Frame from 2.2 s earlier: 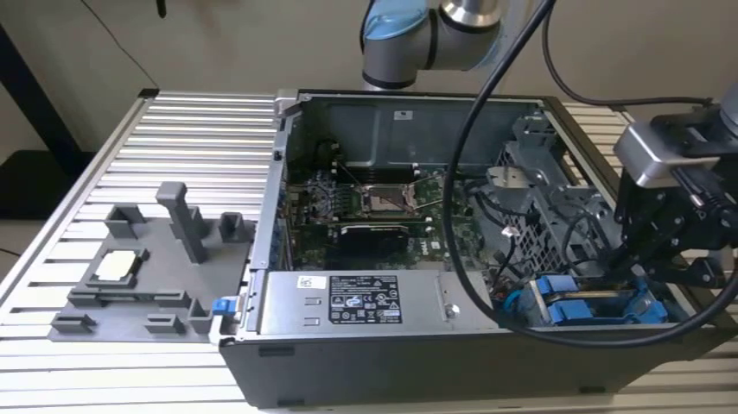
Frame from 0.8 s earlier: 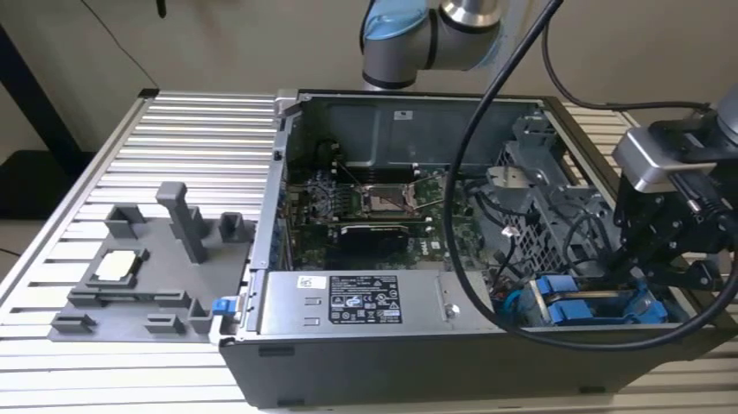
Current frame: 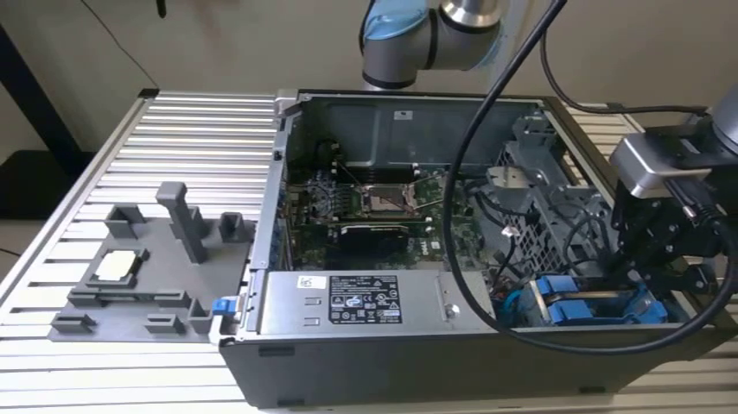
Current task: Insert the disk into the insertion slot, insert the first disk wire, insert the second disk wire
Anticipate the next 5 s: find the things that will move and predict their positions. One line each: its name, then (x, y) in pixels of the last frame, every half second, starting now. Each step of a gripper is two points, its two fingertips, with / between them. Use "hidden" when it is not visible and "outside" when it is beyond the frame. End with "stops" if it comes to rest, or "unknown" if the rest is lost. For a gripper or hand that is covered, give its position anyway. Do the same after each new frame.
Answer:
gripper: (615, 268)/(619, 276) (613, 270)/(618, 278) (611, 267)/(620, 281) (617, 260)/(626, 275) (628, 248)/(638, 263) (641, 233)/(651, 249) (647, 226)/(658, 241) (647, 226)/(658, 241) (643, 221)/(654, 236) (635, 210)/(645, 225) (626, 201)/(635, 214)

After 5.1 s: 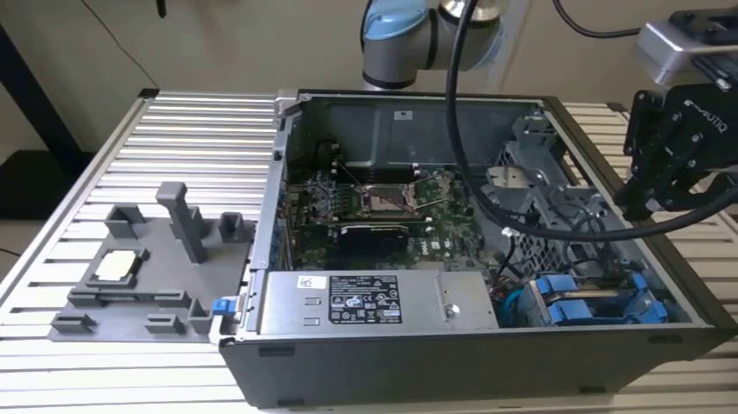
gripper: (624, 200)/(633, 214) (611, 200)/(620, 214) (591, 200)/(600, 213) (571, 199)/(579, 213) (554, 199)/(561, 213) (543, 197)/(550, 211) (537, 198)/(543, 211) (530, 200)/(536, 213) stops

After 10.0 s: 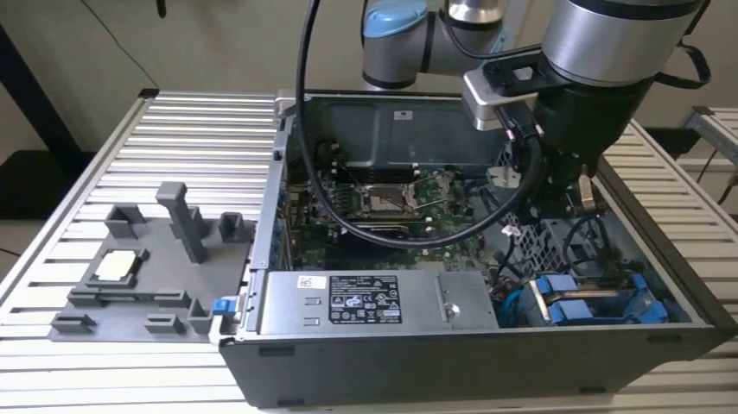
black disk cable with connector: (504, 210) (504, 210) (507, 210) (511, 210) (517, 212) (522, 214) (528, 216) (534, 217) (538, 219) (544, 222) (546, 224)
gripper: (525, 211)/(530, 221) (526, 214)/(528, 218) (526, 213)/(529, 218) (532, 216)/(535, 221) (543, 226)/(546, 230) (555, 235)/(558, 240) (566, 240)/(569, 246) (567, 242)/(570, 247) (570, 245)/(573, 250) (578, 247)/(581, 253) (581, 249)/(584, 254)

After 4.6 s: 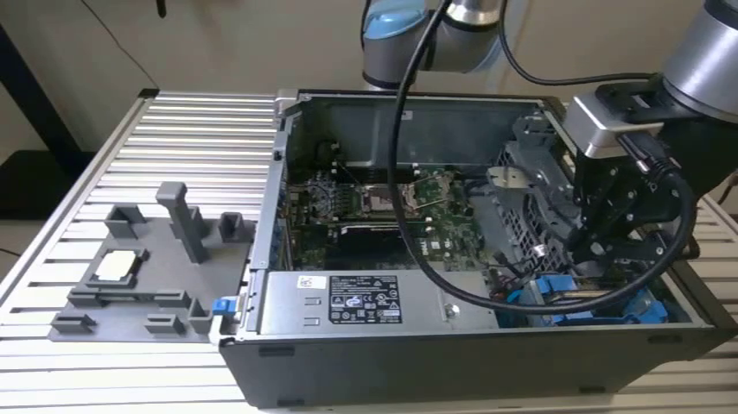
black disk cable with connector: (545, 223) (547, 224) (547, 225) (550, 229) (555, 233) (556, 235) stops
gripper: (579, 248)/(583, 253) (581, 249)/(584, 254) (581, 252)/(584, 257) (581, 256)/(585, 261) (588, 262)/(592, 267) (593, 264)/(596, 269) stops

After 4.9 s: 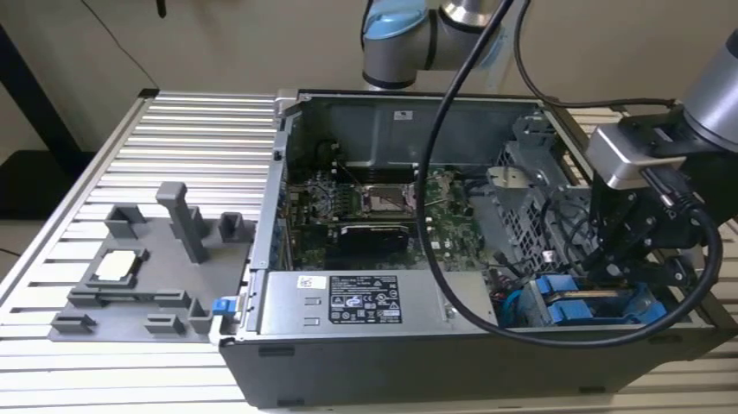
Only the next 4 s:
gripper: (595, 267)/(598, 272) (594, 268)/(597, 273) (593, 269)/(596, 275) (592, 270)/(596, 276) (592, 270)/(596, 276) (592, 266)/(600, 278) (599, 258)/(606, 270) (608, 245)/(617, 258) (613, 240)/(622, 252)

